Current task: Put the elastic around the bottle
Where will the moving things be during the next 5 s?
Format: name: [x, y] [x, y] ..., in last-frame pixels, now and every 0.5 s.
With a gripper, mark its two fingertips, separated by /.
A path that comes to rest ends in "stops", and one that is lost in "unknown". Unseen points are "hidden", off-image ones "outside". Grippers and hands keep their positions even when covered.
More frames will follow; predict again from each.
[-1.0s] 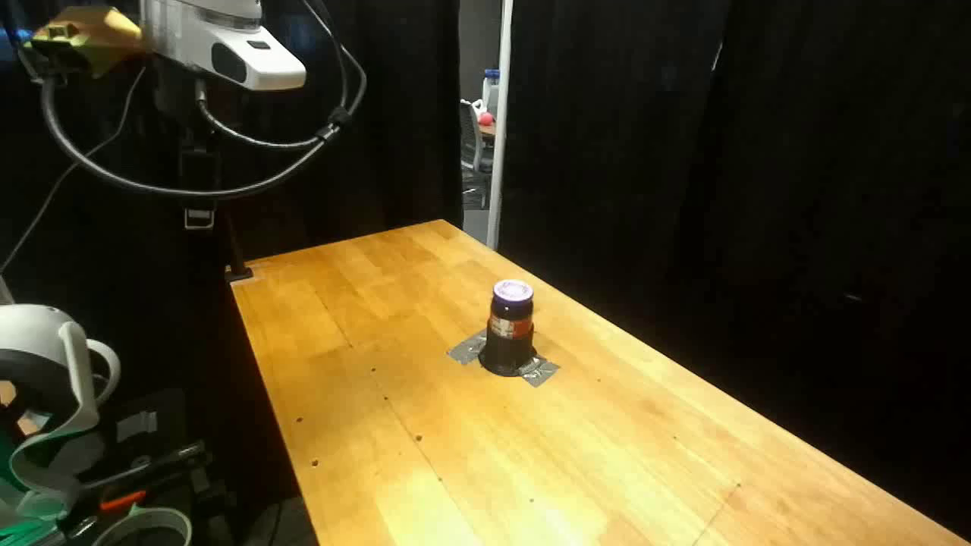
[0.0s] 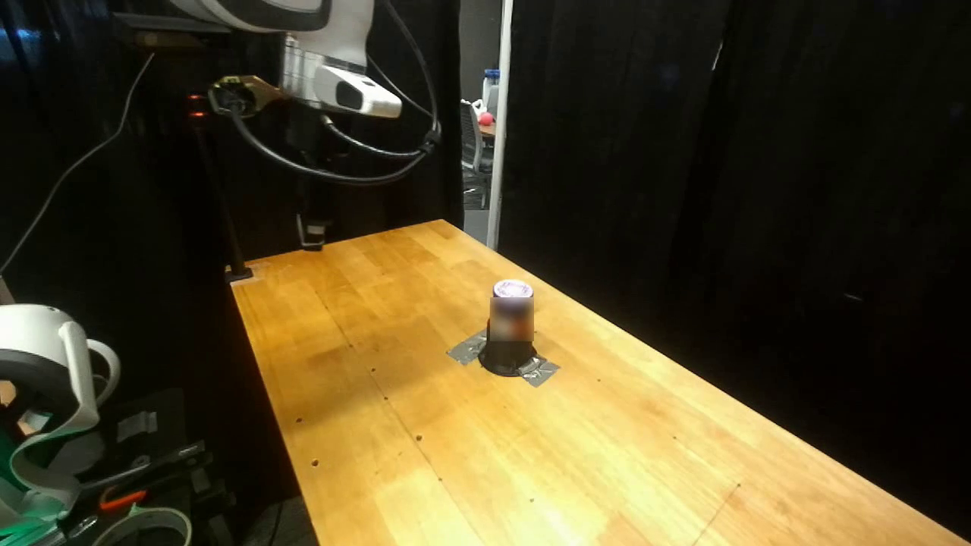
thin elastic band: [306, 237] [426, 232] [496, 256] [513, 282] [514, 290] [516, 296] [523, 305] [516, 303] [508, 302] [495, 307] [504, 309]
gripper: [313, 247]/[306, 223] [434, 241]/[428, 220] [502, 267]/[492, 243] [524, 301]/[510, 276] [520, 307]/[506, 280] [522, 312]/[508, 285] [533, 317]/[520, 289] [544, 331]/[532, 301] [516, 318]/[503, 285] [489, 325]/[475, 292] [484, 318]/[477, 300]

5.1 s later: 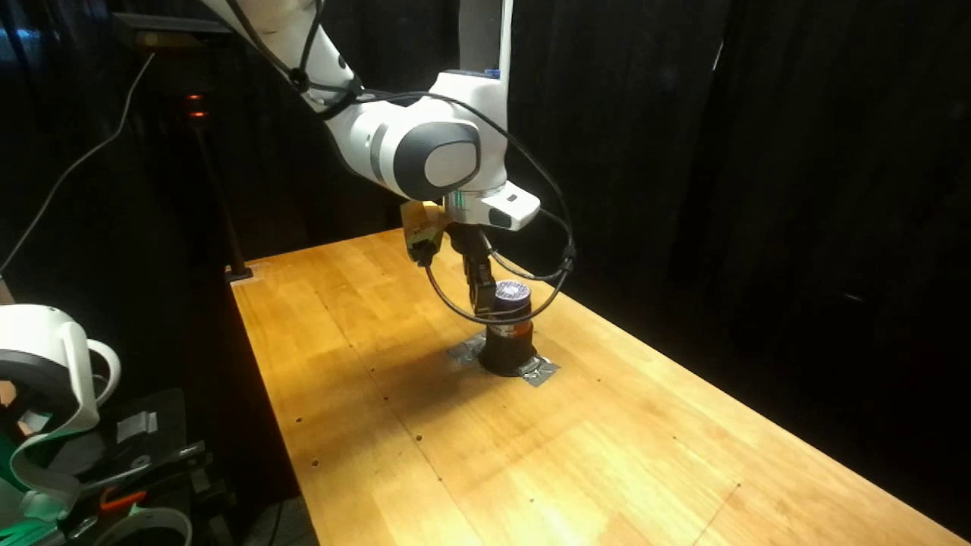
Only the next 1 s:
gripper: [482, 317]/[476, 301] [467, 298]/[467, 296] [490, 284]/[489, 281]

